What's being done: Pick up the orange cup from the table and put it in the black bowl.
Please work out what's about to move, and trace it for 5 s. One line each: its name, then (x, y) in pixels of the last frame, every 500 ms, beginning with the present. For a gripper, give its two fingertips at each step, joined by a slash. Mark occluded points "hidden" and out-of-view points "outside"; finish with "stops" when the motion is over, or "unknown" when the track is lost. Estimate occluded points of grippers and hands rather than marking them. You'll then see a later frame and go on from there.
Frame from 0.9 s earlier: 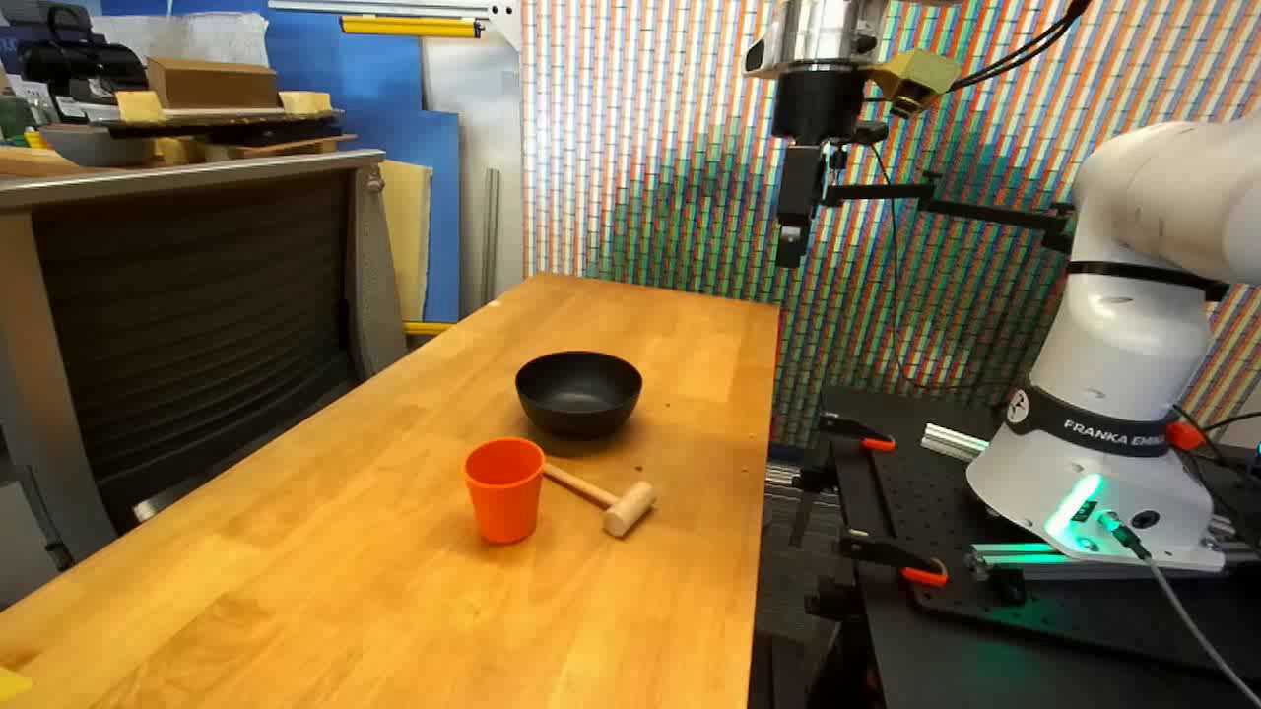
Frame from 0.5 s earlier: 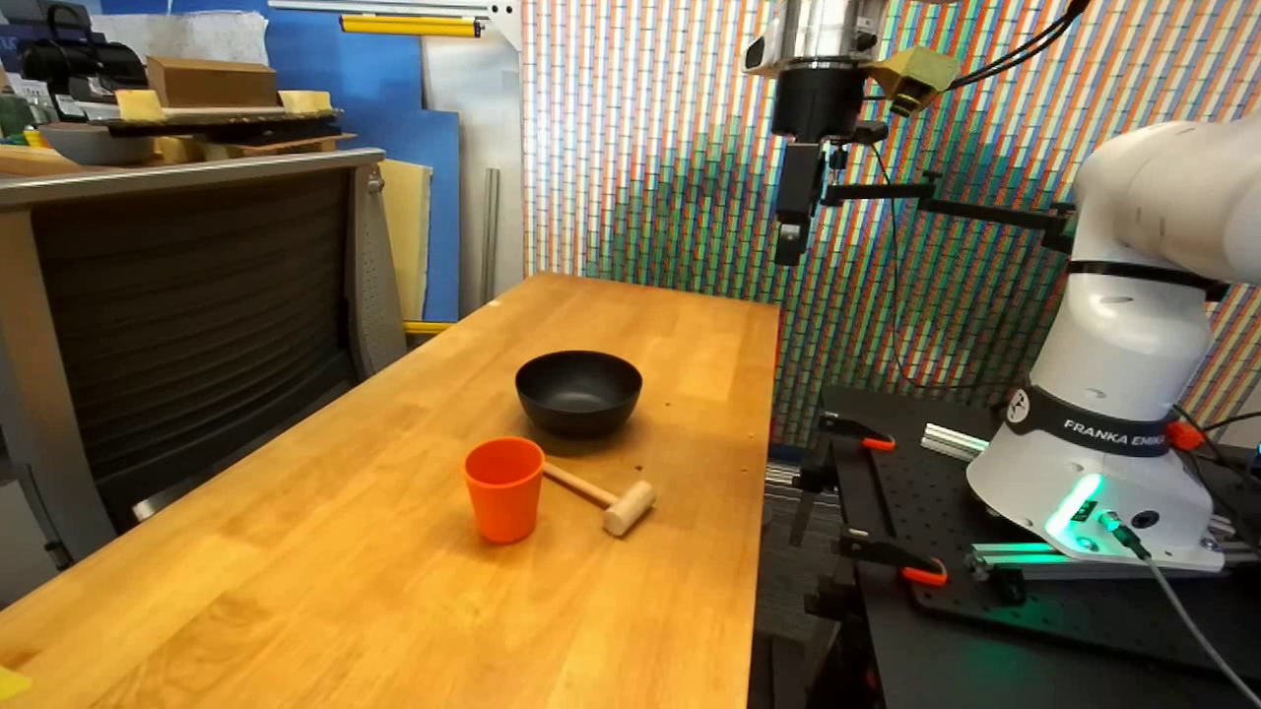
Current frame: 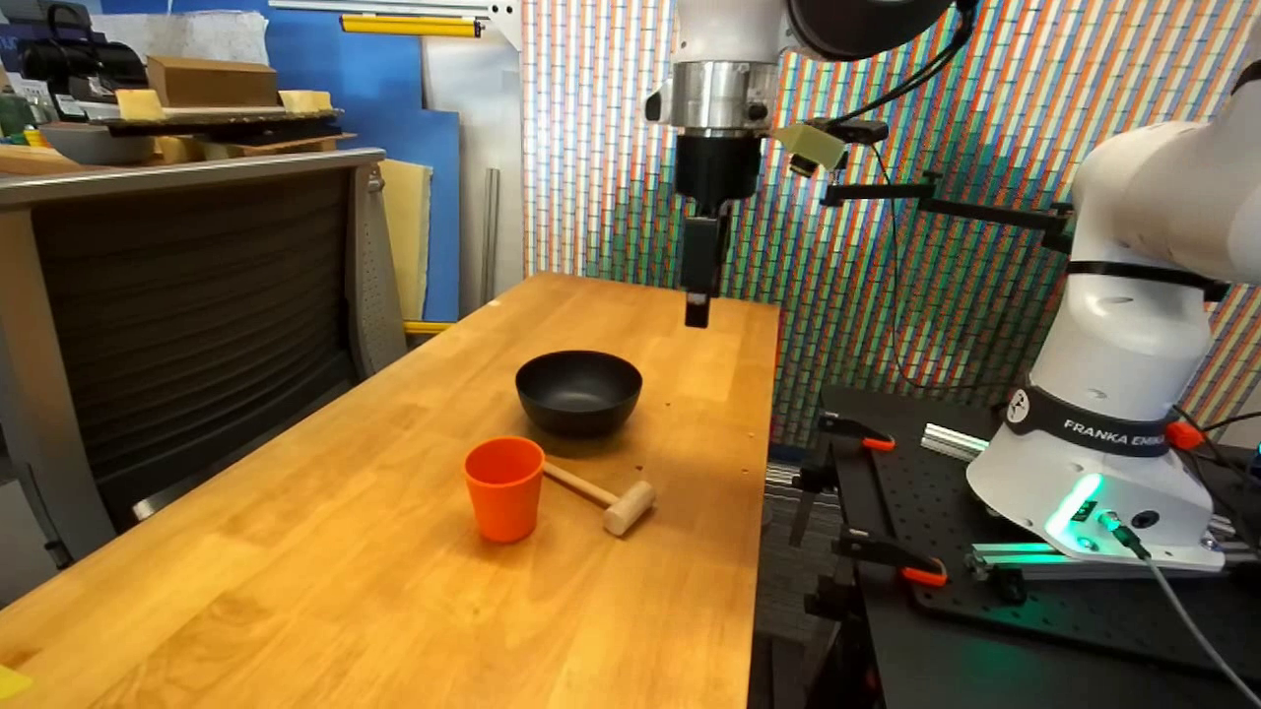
orange cup: (504, 490) (504, 490) (491, 486) (474, 481) (485, 490) (520, 391) (572, 345) (598, 334) (569, 386) (555, 392) (575, 390)
gripper: (708, 297)/(697, 326) (594, 347)/(581, 391) (510, 414)/(490, 467) (493, 449)/(481, 481) (507, 485)/(506, 488) (544, 393)/(543, 395) (618, 313)/(616, 314) (621, 341)/(619, 342) (594, 395)/(592, 396) (584, 383)/(555, 401) (635, 277)/(592, 305)

